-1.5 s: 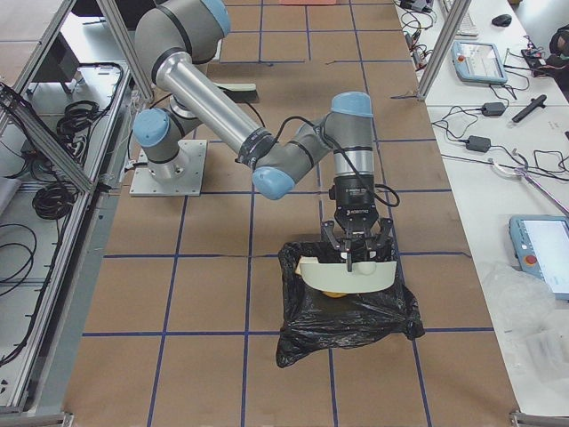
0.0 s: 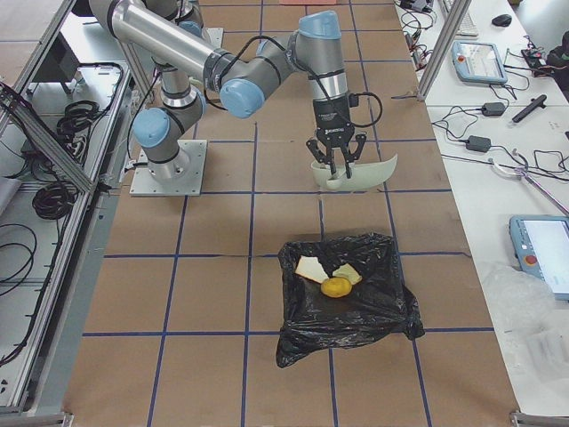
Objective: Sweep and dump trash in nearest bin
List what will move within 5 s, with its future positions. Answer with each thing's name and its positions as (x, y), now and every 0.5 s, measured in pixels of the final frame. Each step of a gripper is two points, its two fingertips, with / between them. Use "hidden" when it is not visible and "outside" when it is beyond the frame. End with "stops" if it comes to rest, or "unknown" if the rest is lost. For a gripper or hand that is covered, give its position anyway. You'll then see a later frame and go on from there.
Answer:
pale green dustpan: (354, 175) (353, 144) (351, 120) (347, 102) (343, 84) (342, 77) (344, 81) (345, 84) stops
robot's right gripper: (337, 180)/(350, 179) (326, 146)/(336, 148) (318, 111)/(325, 115) (311, 87)/(316, 92) (315, 70)/(317, 75) (315, 69)/(316, 73) (319, 74)/(320, 79) (323, 76)/(323, 81) (323, 79)/(324, 84) (328, 74)/(330, 86) (327, 66)/(332, 81)

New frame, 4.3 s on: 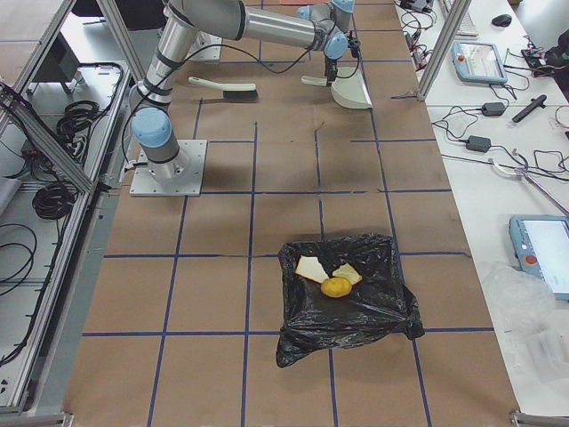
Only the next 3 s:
robot's right gripper: (327, 77)/(328, 86) (328, 69)/(332, 83) (322, 62)/(328, 78) (313, 60)/(319, 77) (296, 56)/(301, 73) stops

